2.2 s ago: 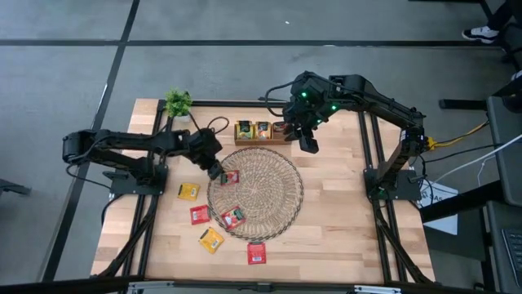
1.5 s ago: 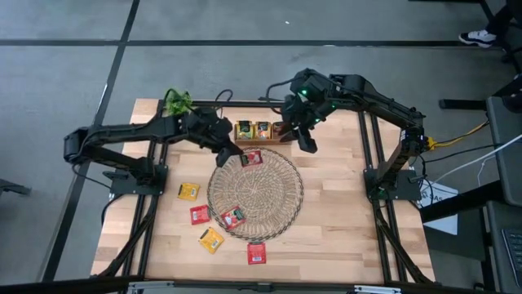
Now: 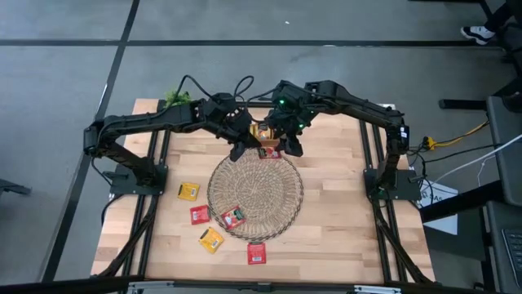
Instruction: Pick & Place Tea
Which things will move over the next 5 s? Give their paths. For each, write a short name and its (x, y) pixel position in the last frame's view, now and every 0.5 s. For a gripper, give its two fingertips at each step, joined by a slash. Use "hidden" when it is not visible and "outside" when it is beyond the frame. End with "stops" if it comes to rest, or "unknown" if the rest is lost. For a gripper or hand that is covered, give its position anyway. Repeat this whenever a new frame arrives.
red tea bag: (269, 153) (270, 152) (270, 149) (275, 134) (278, 120) (277, 119) (279, 118) (282, 118) (282, 121) (282, 124) (279, 126)
robot's left gripper: (261, 146)/(261, 146) (261, 145)/(261, 145) (262, 144)/(262, 145) (263, 125)/(263, 129) (266, 113)/(267, 122) (268, 116)/(269, 120) (268, 116)/(268, 117) (279, 116)/(279, 116) (281, 119)/(281, 119) (276, 122)/(276, 123) (275, 123)/(275, 123)
robot's right gripper: (276, 152)/(274, 140) (275, 149)/(275, 145) (276, 146)/(276, 146) (284, 131)/(284, 131) (288, 115)/(288, 115) (286, 115)/(286, 115) (290, 114)/(290, 111) (310, 97)/(311, 93) (313, 101)/(314, 97) stops

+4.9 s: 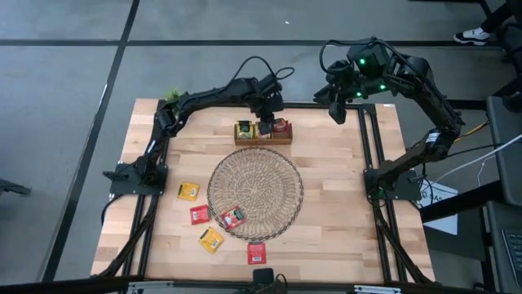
robot's left gripper: (274, 122)/(274, 122) (275, 123)/(275, 123) (274, 126)/(274, 126) (276, 123)/(276, 124) (275, 119)/(276, 121) (280, 123)/(281, 124) (265, 136)/(265, 138) (234, 147)/(235, 155) (210, 159)/(210, 171) (202, 170)/(200, 182) (204, 164)/(204, 177)
robot's right gripper: (313, 101)/(314, 97) (313, 101)/(314, 97) (313, 101)/(314, 97) (313, 101)/(314, 97) (313, 101)/(314, 97) (312, 106)/(313, 102) (303, 127)/(303, 123) (282, 138)/(282, 135) (263, 167)/(264, 157) (258, 193)/(260, 183) (258, 198)/(258, 187)

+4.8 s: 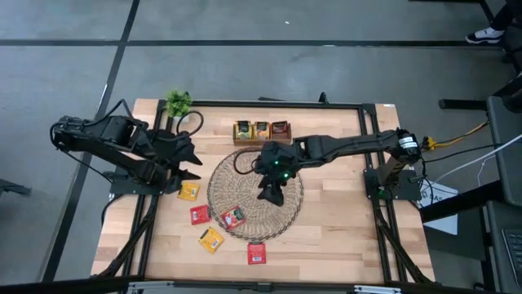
red tea bag: (233, 218) (233, 218) (233, 218) (233, 218) (233, 218) hidden (233, 216) (236, 214) (244, 197) (253, 178) (262, 159)
robot's left gripper: (202, 165)/(201, 178) (215, 181)/(214, 193) (224, 194)/(227, 205) (228, 204)/(233, 215) (232, 207)/(238, 217) (232, 203)/(237, 214) (233, 203)/(238, 213) (238, 203)/(238, 204) (243, 202)/(243, 202) (253, 170)/(253, 170) (264, 148)/(264, 148)
robot's right gripper: (258, 199)/(260, 189) (257, 195)/(258, 185) (266, 194)/(268, 184) (284, 196)/(282, 185) (290, 194)/(287, 182) (296, 186)/(293, 172) (304, 182)/(302, 167) (304, 179)/(303, 165) (304, 179)/(303, 165) (299, 177)/(299, 163) (287, 164)/(289, 153)

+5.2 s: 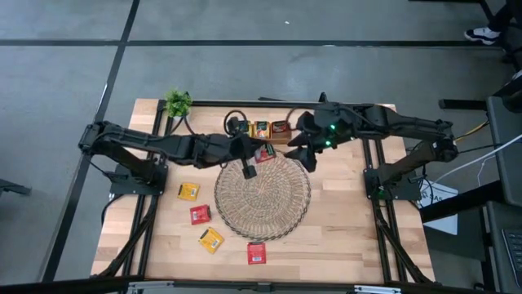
red tea bag: (264, 153) (265, 151) (264, 149) (265, 148) (268, 139) (271, 132) (275, 130) (278, 127) hidden hidden hidden
robot's left gripper: (266, 142)/(266, 142) (268, 140)/(268, 140) (268, 139)/(268, 139) (266, 135)/(267, 135) (253, 124)/(256, 132) (245, 120)/(248, 130) (244, 116)/(247, 126) (241, 111)/(246, 120) (241, 112)/(246, 120) (241, 115)/(246, 124) (238, 121)/(242, 129)
robot's right gripper: (284, 157)/(288, 147) (274, 151)/(279, 143) (269, 147)/(272, 141) (270, 144)/(270, 144) (271, 139)/(272, 139) (280, 129)/(280, 129) (286, 123)/(286, 123) (286, 124)/(286, 124) (284, 126)/(284, 126) (282, 125)/(281, 121) (283, 129)/(283, 124)

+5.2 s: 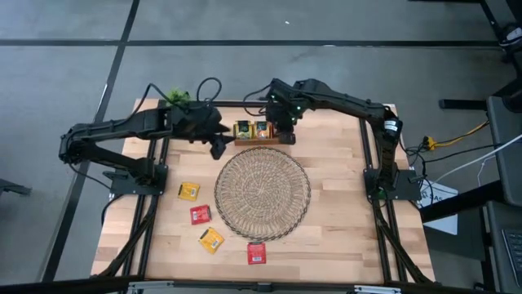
yellow tea bag: (188, 191) (188, 191) (188, 191) hidden hidden hidden hidden (188, 191) (188, 191) (188, 190) (207, 174)
robot's left gripper: (231, 131)/(235, 139) (198, 149)/(203, 157) (180, 166)/(187, 172) (177, 184)/(186, 189) (179, 188)/(179, 198) (180, 186)/(179, 196) (195, 179)/(196, 191) (195, 177)/(198, 190) (194, 180)/(196, 192) (196, 187)/(196, 188) (212, 179)/(212, 179)
robot's right gripper: (277, 134)/(277, 129) (269, 148)/(269, 143) (268, 156)/(268, 150) (268, 156)/(267, 151) (268, 158)/(267, 152) (266, 157)/(266, 152) (264, 157)/(264, 151) (263, 156)/(263, 150) (263, 156)/(262, 150) (263, 156)/(262, 150) (267, 144)/(267, 140)

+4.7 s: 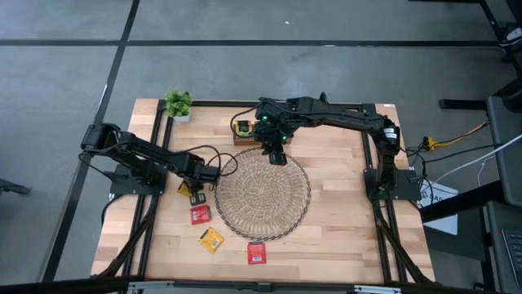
yellow tea bag: (188, 189) (220, 164) (231, 126) (224, 112) (215, 118) (214, 119) (219, 120) (224, 120) stops
robot's left gripper: (198, 187)/(198, 187) (226, 167)/(226, 167) (241, 111)/(241, 111) (221, 103)/(221, 103) (207, 112)/(207, 112) (207, 116)/(207, 116) (212, 118)/(212, 118) (221, 118)/(221, 118) (221, 117)/(221, 118) (224, 108)/(222, 111) (208, 102)/(200, 121)
robot's right gripper: (263, 156)/(262, 150) (272, 136)/(272, 132) (279, 114)/(279, 110) (275, 104)/(270, 97) (257, 109)/(247, 103) (247, 110)/(235, 108) (239, 118)/(228, 117) (239, 120)/(228, 119) (235, 121)/(234, 121) (235, 121)/(235, 121) (239, 114)/(239, 114)

